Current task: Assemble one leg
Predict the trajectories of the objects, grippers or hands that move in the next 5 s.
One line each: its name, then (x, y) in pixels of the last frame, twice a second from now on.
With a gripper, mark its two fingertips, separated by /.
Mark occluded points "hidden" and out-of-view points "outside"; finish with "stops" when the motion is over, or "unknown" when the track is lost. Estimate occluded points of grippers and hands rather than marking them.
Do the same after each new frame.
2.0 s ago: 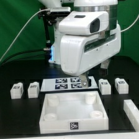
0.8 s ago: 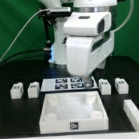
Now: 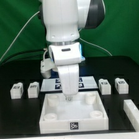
white square tabletop: (73, 112) (73, 112) (73, 114) (73, 116) (78, 117) (97, 121) (100, 122) stops
gripper: (69, 100)/(66, 90) (70, 104)/(70, 93) (70, 101)/(70, 96) (70, 99)/(70, 98) (70, 99)/(70, 98) (92, 103)/(92, 102) (93, 104)/(93, 103) (93, 109)/(91, 98) (93, 110)/(91, 98) (93, 105)/(93, 93) (107, 82)/(118, 74)

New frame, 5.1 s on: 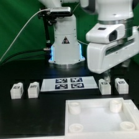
white table leg with tags: (122, 86) (122, 86) (122, 86) (122, 86) (122, 86) (122, 86) (123, 86) (125, 86) (125, 86) (127, 75) (128, 62)
gripper: (112, 80)/(125, 73) (114, 77)/(136, 73) (114, 78)/(136, 75) (117, 79)/(138, 77) (116, 78)/(136, 76) (118, 83)/(137, 81) (117, 85)/(136, 84) (122, 85)/(130, 84) (122, 85)/(130, 84) (122, 85)/(131, 84) (123, 62)/(132, 61)

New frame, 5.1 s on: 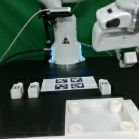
white table leg with tags: (128, 60) (129, 60) (134, 58) (138, 57) (137, 57) (135, 67) (130, 90) (128, 104) (127, 111) (127, 112) (127, 112)
gripper: (123, 59)/(133, 57) (121, 59)/(132, 57) (134, 50)/outside (127, 53)/outside (129, 51)/outside (126, 61)/outside (121, 88)/(134, 86) (120, 100)/(132, 97) (119, 107)/(131, 104) (119, 108)/(132, 105) (112, 110)/(138, 104)

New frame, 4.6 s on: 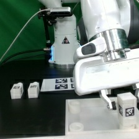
gripper: (119, 108)/(132, 105) (112, 110)/(138, 104) (112, 110)/outside (115, 100)/outside (116, 107)/outside (120, 108)/outside (121, 108)/(135, 105) (121, 106)/(134, 108) (125, 104)/(133, 110) (119, 104)/outside (113, 111)/outside

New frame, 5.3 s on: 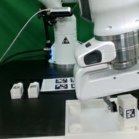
gripper: (115, 111)/outside (120, 108)/(134, 108) (126, 105)/(133, 112) (124, 103)/(136, 115) (118, 105)/outside (112, 110)/outside (120, 109)/(134, 110) (122, 107)/(130, 112) (124, 105)/(129, 114) (117, 105)/outside (114, 110)/outside

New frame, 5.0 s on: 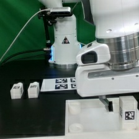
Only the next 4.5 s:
gripper: (114, 110)/outside (123, 108)/(137, 109) (128, 107)/(136, 113) (131, 107)/(134, 114) (126, 103)/(138, 116) (121, 104)/outside (113, 113)/outside (120, 111)/(135, 113) (118, 111)/(128, 115) (120, 113)/(120, 113)

